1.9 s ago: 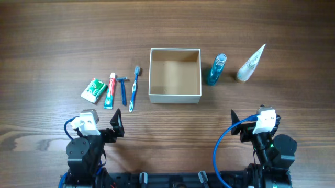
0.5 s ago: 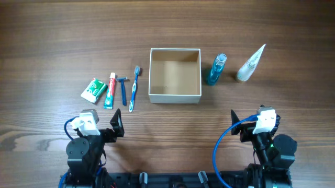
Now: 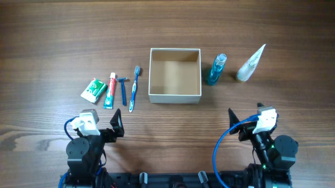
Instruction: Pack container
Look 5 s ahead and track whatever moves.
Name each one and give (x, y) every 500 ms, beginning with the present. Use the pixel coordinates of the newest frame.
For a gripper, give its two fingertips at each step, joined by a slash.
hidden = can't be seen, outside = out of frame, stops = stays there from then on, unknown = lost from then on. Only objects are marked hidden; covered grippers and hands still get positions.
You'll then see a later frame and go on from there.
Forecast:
blue mouthwash bottle: (216, 70) (216, 70) (216, 70) (216, 70) (217, 71) (209, 66) (194, 58) (192, 61) stops
white leaf-patterned tube: (250, 65) (250, 65) (250, 65) (250, 65) (250, 65) (250, 65) (250, 65) hidden hidden (250, 65) (243, 64)
robot's right gripper: (231, 110)/(257, 104) (237, 91)/(260, 85) (224, 55)/(242, 57) (210, 64)/(236, 70) (212, 65)/(227, 69) (208, 57)/(217, 57) (188, 59)/(197, 59) (180, 56)/(204, 57) (243, 36)/(277, 45) (247, 58)/(265, 64) (257, 55)/(258, 55)

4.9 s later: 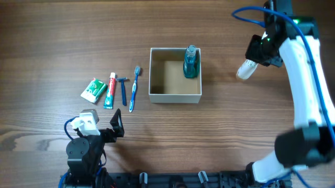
white open cardboard box: (175, 76) (175, 76) (179, 91) (184, 109) (184, 109) (184, 109) (184, 109) (184, 109) (184, 109) (184, 109) (181, 104)
blue mouthwash bottle: (191, 63) (191, 63) (196, 77) (201, 95) (203, 94) (201, 94) (199, 95) stops
white leaf-patterned tube: (251, 63) (212, 70) (193, 80) (188, 89) (192, 100) (188, 91) (184, 97) (177, 113) (175, 121) (175, 121) (170, 116)
robot's right gripper: (256, 59)/(257, 59) (223, 76)/(223, 76) (191, 58)/(192, 58) (190, 64)/(191, 64) (194, 81)/(195, 81) (195, 84)/(196, 84) (186, 72)/(186, 72) (175, 76)/(192, 70) (204, 106)/(209, 104) (173, 97)/(174, 97) (169, 87)/(169, 87)

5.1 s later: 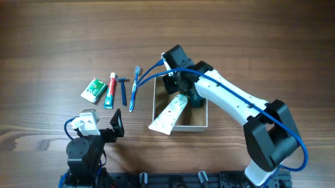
white open cardboard box: (181, 103) (179, 101) (178, 99) (177, 97) (177, 97) (179, 92) (179, 87) (180, 86) stops
blue mouthwash bottle: (197, 93) (197, 92) (197, 91) (197, 90) (197, 90) (195, 82) (197, 77) (197, 76) stops
white leaf-patterned tube: (169, 114) (168, 110) (167, 106) (166, 104) (166, 103) (169, 99) (171, 92) (171, 91) (171, 91) (171, 91) (173, 87)
robot's right gripper: (170, 83)/(170, 83) (171, 74)/(171, 74) (188, 63)/(204, 60) (212, 78)/(221, 80) (208, 81)/(211, 82) (205, 70)/(205, 70) (204, 64)/(215, 67) (197, 66)/(211, 66) (169, 109)/(180, 97) (160, 116)/(168, 100) (167, 106)/(170, 101)

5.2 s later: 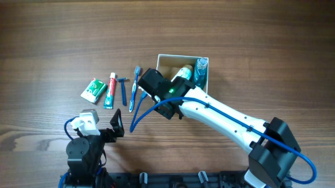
white open cardboard box: (182, 84) (184, 81) (184, 81) (184, 81) (185, 78) (187, 75) stops
blue mouthwash bottle: (200, 74) (204, 72) (204, 72) (204, 72) (206, 70) (207, 69) (208, 68) (208, 68) (208, 68) (208, 68) hidden
white leaf-patterned tube: (174, 85) (176, 81) (177, 81) (177, 81) (179, 78) (181, 75) (183, 71) (189, 63) (198, 54) stops
robot's right gripper: (169, 103)/(169, 101) (170, 95)/(170, 95) (166, 95)/(175, 85) (166, 107)/(175, 94) (171, 98)/(171, 97) (173, 91)/(173, 91) (177, 80)/(177, 80) (197, 57)/(197, 57) (206, 41)/(207, 41) (198, 44)/(217, 37) (188, 71)/(189, 71)

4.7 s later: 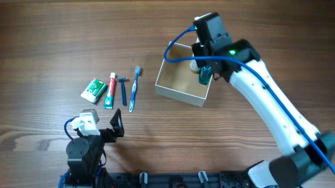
white open cardboard box: (187, 75) (187, 75) (187, 75) (188, 76) (189, 77) (194, 82) (200, 90) (194, 84) (188, 84) (186, 86) (184, 88)
blue mouthwash bottle: (208, 68) hidden (208, 68) (209, 70) (211, 72) (211, 73) hidden (212, 89) (204, 93) (201, 97) (197, 102)
white leaf-patterned tube: (198, 54) (198, 54) (198, 54) (199, 55) (201, 56) (208, 64) (219, 78) (213, 73) (209, 75) hidden hidden
robot's right gripper: (200, 50)/(215, 45) (179, 79)/(184, 78) (157, 90)/(166, 85) (157, 92)/(165, 87) (161, 95)/(171, 88) (175, 97)/(175, 97) (173, 92)/(173, 92) (165, 85)/(165, 85) (161, 79)/(162, 79) (153, 73)/(164, 73) (153, 66)/(168, 64)

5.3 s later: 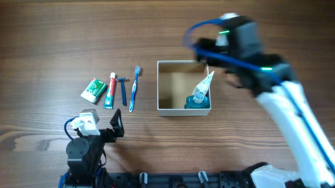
green and white soap pack: (94, 90) (94, 90) (94, 90) (94, 90) (94, 90) (89, 90) (86, 90) (88, 92) (87, 91) (99, 85) (118, 75)
robot's left gripper: (92, 112)/(118, 110) (98, 109)/(122, 108) (70, 83)/(100, 75) (66, 92)/(95, 91) (78, 93)/(99, 99) (82, 90)/(96, 94) (85, 72)/(94, 71) (71, 83)/(96, 78) (78, 92)/(96, 90) (88, 90)/(94, 89) (114, 73)/(121, 73)
robot's right gripper: (201, 45)/(228, 50) (268, 46)/(288, 67) stops

